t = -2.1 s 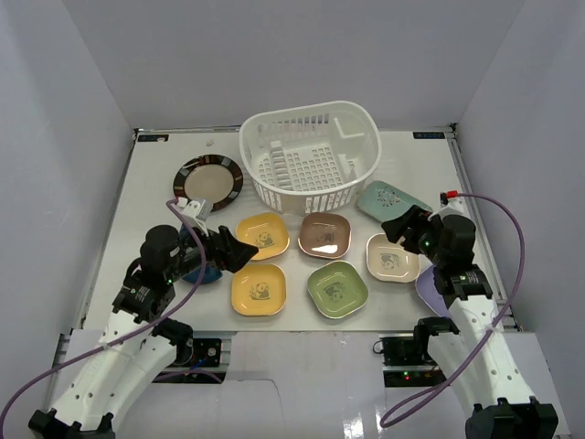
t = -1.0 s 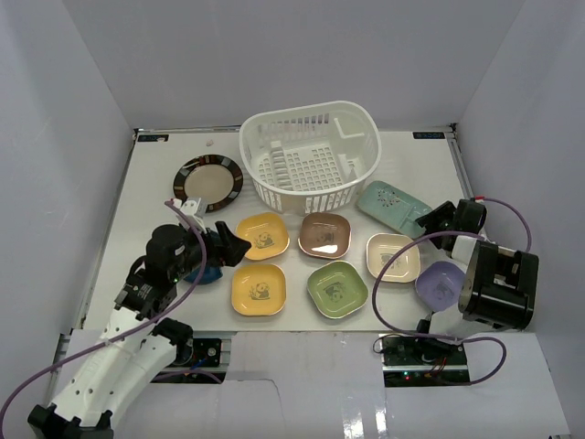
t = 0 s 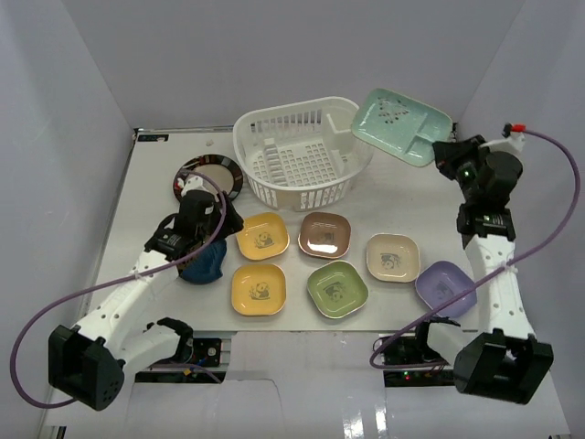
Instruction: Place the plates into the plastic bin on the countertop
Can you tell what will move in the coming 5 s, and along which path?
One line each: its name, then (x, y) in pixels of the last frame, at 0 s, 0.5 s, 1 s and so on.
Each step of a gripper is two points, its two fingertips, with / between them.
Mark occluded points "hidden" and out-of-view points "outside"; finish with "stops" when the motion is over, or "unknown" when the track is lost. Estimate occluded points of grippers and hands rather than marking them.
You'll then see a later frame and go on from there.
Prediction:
mint rectangular plate: (401, 127) (322, 131) (298, 167) (306, 172) stops
round dark-rimmed plate: (208, 183) (208, 183) (208, 183) (207, 184) (199, 182) (205, 145) (255, 172) (283, 159) (297, 158) (302, 160) (310, 169)
robot's left gripper: (217, 229)/(241, 219) (174, 202)/(191, 184) (169, 213)/(182, 194) (184, 196)/(186, 193) (173, 194)/(173, 194) (174, 160)/(174, 160) (214, 179)/(214, 179) (199, 215)/(213, 200) (166, 264)/(187, 241) (168, 289)/(187, 268) (187, 273)/(189, 269)
robot's right gripper: (435, 142)/(435, 142) (328, 133)/(328, 133) (315, 146)/(330, 148) (316, 146)/(335, 146) (297, 181)/(318, 176) (268, 164)/(286, 157) (274, 158)/(275, 158) (310, 142)/(311, 142) (316, 150)/(323, 153) (311, 144)/(331, 149) (313, 129)/(333, 130)

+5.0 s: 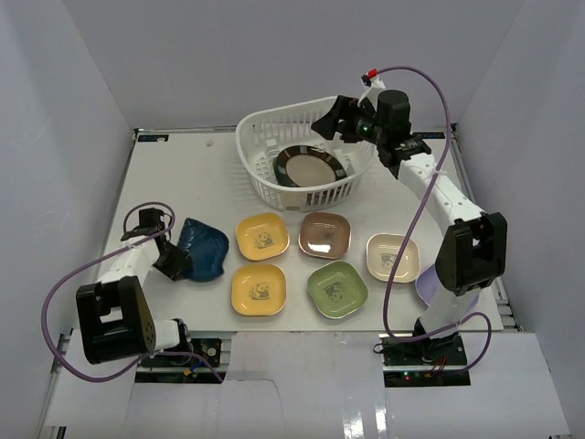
dark blue shell-shaped plate: (202, 251) (203, 226) (237, 175) (295, 149) (313, 155) (320, 158) stops
purple square plate: (445, 289) (445, 289) (445, 289) (445, 289) (445, 289) (445, 289) (445, 289) (447, 287) (453, 282) (386, 185) (355, 161)
yellow square plate: (262, 236) (262, 236) (262, 236) (262, 236) (262, 236) (262, 236) (262, 236) (262, 236) (262, 236) (261, 234) (271, 195)
robot's left gripper: (185, 276)/(190, 270) (185, 249)/(185, 249) (206, 178)/(206, 178) (269, 156)/(269, 156) (291, 162)/(292, 162) (289, 141)/(310, 133) (225, 183)/(247, 180) (219, 240)/(244, 232) (226, 244)/(247, 235) (237, 237)/(237, 237) (225, 203)/(225, 203)
robot's right gripper: (313, 125)/(333, 126) (346, 168)/(351, 168) (404, 221)/(415, 225) (394, 242)/(408, 246) (385, 246)/(404, 250) (385, 250)/(404, 255) (406, 247)/(431, 261) (430, 258)/(450, 275) (451, 256)/(451, 256) (376, 158)/(376, 158) (304, 151)/(304, 150)

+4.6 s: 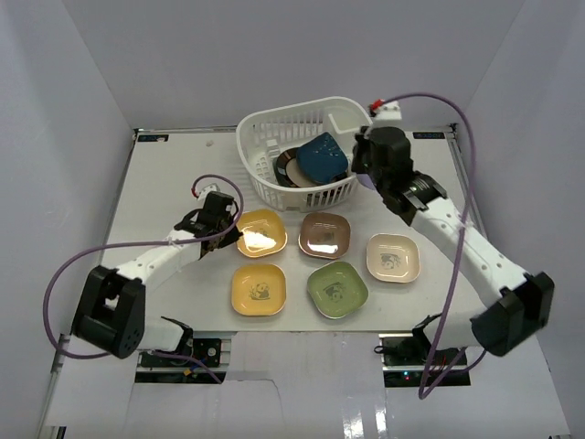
purple square plate: (370, 168) (352, 159) (333, 150) (331, 152) (327, 155) stops
yellow square plate: (260, 232) (273, 188) (286, 145) (322, 140) (326, 144) (324, 155) stops
cream square plate: (393, 258) (393, 258) (393, 258) (393, 258) (395, 257) (394, 241) (359, 153) (316, 142) (324, 152) stops
yellow square plate: (259, 289) (259, 289) (259, 289) (259, 289) (259, 289) (259, 289) (259, 289) (263, 280) (280, 195) (312, 141) (327, 138)
robot's left gripper: (235, 235)/(235, 235) (226, 194)/(226, 194) (257, 149)/(257, 149) (305, 136)/(305, 136) (284, 144)/(307, 139) (220, 262)/(243, 256) (225, 294)/(247, 287) (240, 287)/(240, 287) (250, 205)/(250, 205) (288, 150)/(288, 150) (304, 142)/(304, 142)
robot's right gripper: (356, 149)/(356, 149) (301, 156)/(306, 153) (368, 151)/(368, 151) (379, 214)/(379, 214) (366, 240)/(384, 241) (375, 254)/(375, 254) (356, 162)/(356, 162) (307, 150)/(308, 149) (332, 146)/(338, 144) (373, 251)/(386, 251) (356, 276)/(377, 275)

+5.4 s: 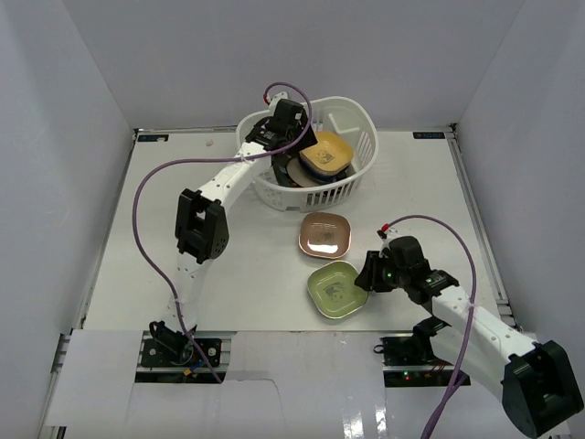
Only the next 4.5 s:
green square plate: (337, 289) (335, 253) (330, 130) (335, 141) stops
brown square plate: (324, 235) (325, 231) (325, 230) (325, 230) (321, 230) (316, 229) (347, 145) (334, 147) stops
robot's left gripper: (292, 147)/(313, 139) (246, 198)/(267, 193) (258, 246)/(276, 240) (280, 254)/(299, 249) (298, 241)/(304, 240) (292, 244)/(292, 244) (323, 151)/(323, 151) (301, 147)/(326, 139) (251, 150)/(280, 149) (221, 229)/(246, 233)
robot's right gripper: (355, 281)/(363, 281) (359, 250)/(359, 250) (357, 132)/(357, 132) (341, 132)/(360, 134) (341, 187)/(359, 186) (363, 204)/(380, 202) (377, 239)/(377, 239) (368, 246)/(378, 245) (358, 236)/(383, 233) (377, 217)/(404, 214)

